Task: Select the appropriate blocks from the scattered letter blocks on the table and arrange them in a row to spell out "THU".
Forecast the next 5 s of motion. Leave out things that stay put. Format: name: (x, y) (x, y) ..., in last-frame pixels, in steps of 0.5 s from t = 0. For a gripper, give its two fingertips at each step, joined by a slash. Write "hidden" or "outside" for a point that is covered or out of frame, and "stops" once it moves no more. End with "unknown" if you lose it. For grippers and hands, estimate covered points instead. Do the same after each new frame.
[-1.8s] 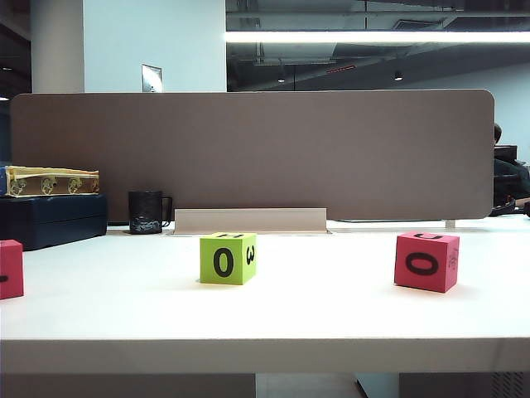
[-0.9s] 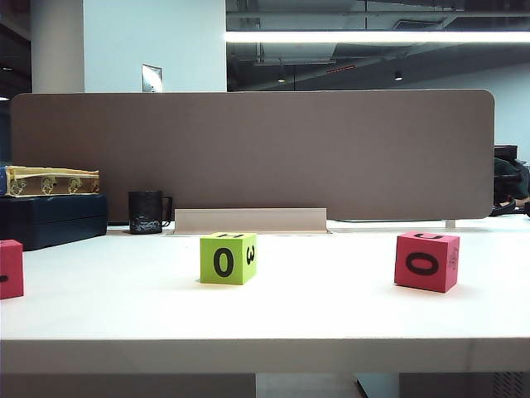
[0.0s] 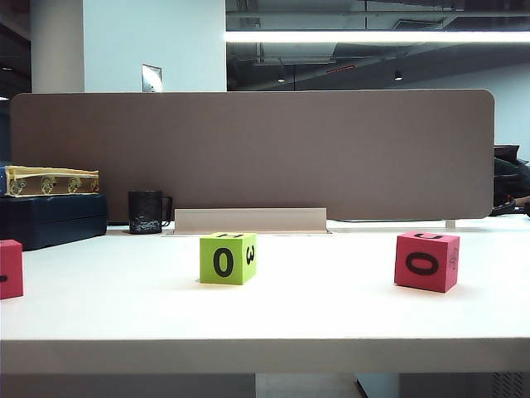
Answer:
pink cube with 1, 4 and penguin: (0, 270) (0, 270) (0, 270) (0, 270) (0, 270) (0, 270) (0, 270) (5, 270) (42, 268) (78, 269) (83, 269)
robot's left gripper: outside outside outside outside/(5, 165) outside outside/(3, 237) outside/(6, 259) outside/(26, 253) outside/(54, 270) (60, 271)/(115, 261) (75, 219)/(127, 214)
robot's right gripper: outside outside (291, 8)/(291, 8) outside outside outside outside outside outside outside outside

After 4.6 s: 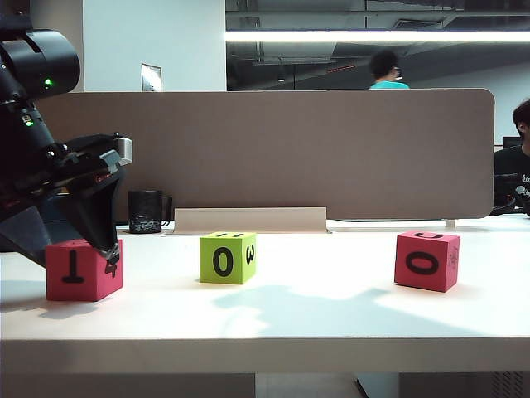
pink cube with 1, 4 and penguin: (84, 269) (82, 269) (82, 269) (82, 269) (82, 269) (82, 269) (87, 267) (95, 263) stops
robot's left gripper: (60, 271)/(114, 262) (78, 199)/(130, 193) (43, 218)/(51, 217) (39, 248)/(41, 248) (66, 245)/(68, 245) (67, 265)/(70, 265) (74, 257)/(77, 257) (85, 251)/(87, 251) (107, 215)/(109, 215) (95, 208)/(100, 208) (70, 231)/(113, 232)

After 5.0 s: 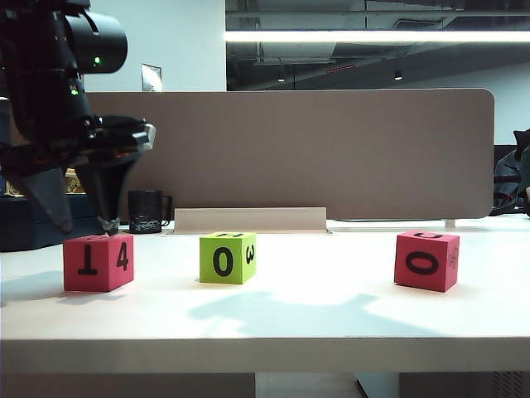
pink cube with 1, 4 and penguin: (99, 262) (99, 262) (99, 262) (82, 244) (71, 236) (72, 252) (73, 265) (73, 266) (73, 266) (71, 266) (71, 261)
robot's left gripper: (69, 232)/(113, 233) (63, 257)/(121, 259) (79, 260)/(120, 261) (58, 254)/(76, 261) (60, 224)/(75, 231) (59, 222)/(84, 239) (71, 230)/(107, 236) (49, 230)/(84, 240) (53, 233)/(90, 240) (45, 248)/(80, 260) (27, 236)/(59, 258)

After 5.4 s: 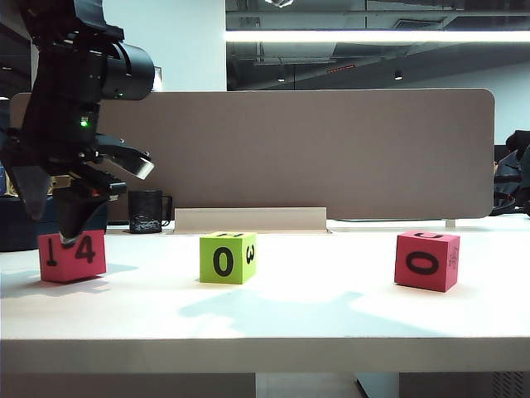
pink cube with 1, 4 and penguin: (72, 255) (58, 254) (56, 257) (56, 257) (56, 257) (56, 257) (56, 257) (67, 253) (78, 251) (74, 257) (74, 257)
robot's left gripper: (35, 221)/(67, 247) (15, 204)/(42, 237) outside/(12, 240) outside/(31, 210) (42, 196)/(61, 209) (64, 214)/(70, 218) (67, 222)/(71, 224) (72, 234)/(76, 237) (99, 255)/(104, 256) (138, 218)/(143, 218) (105, 230)/(109, 231)

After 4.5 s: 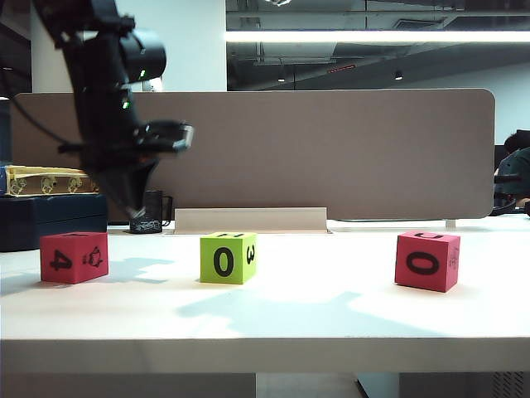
pink cube with 1, 4 and penguin: (74, 257) (74, 257) (70, 257) (59, 256) (41, 256) (41, 256) (41, 256) (41, 256) (41, 256) (41, 256) (51, 255)
robot's left gripper: (137, 220)/(141, 220) (105, 230)/(109, 231) (82, 249)/(84, 250) (49, 239)/(50, 240) (10, 238)/(12, 239) outside/(0, 241) (35, 192)/(55, 204) (86, 201)/(121, 205) (42, 207)/(91, 215) (12, 245)/(66, 248) (30, 242)/(68, 243)
robot's right gripper: outside outside outside outside outside outside (294, 54)/(294, 54) (333, 83)/(333, 83) (325, 81)/(325, 81) (324, 81)/(324, 81) (305, 44)/(305, 44)

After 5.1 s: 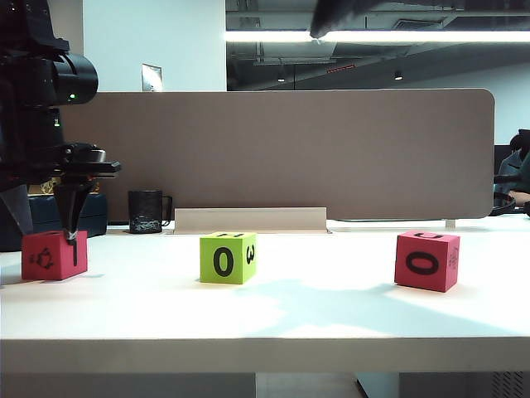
pink cube with 1, 4 and penguin: (54, 255) (70, 255) (121, 255) (168, 255) (179, 252) (185, 255) stops
robot's left gripper: (31, 243)/(70, 243) (54, 245)/(92, 246) (107, 247)/(144, 242) (151, 246)/(187, 238) (160, 246)/(208, 233) (157, 246)/(218, 229) (146, 149)/(202, 138) (126, 102)/(184, 89) (128, 106)/(184, 89) stops
robot's right gripper: (300, 29)/(300, 29) (300, 17)/(300, 17) (302, 20)/(302, 20) (302, 20)/(302, 20) (305, 24)/(305, 24) (306, 24)/(306, 24) (352, 94)/(352, 94) (398, 192)/(422, 194) (394, 204)/(447, 207) (396, 236)/(450, 240) (391, 270)/(445, 273)

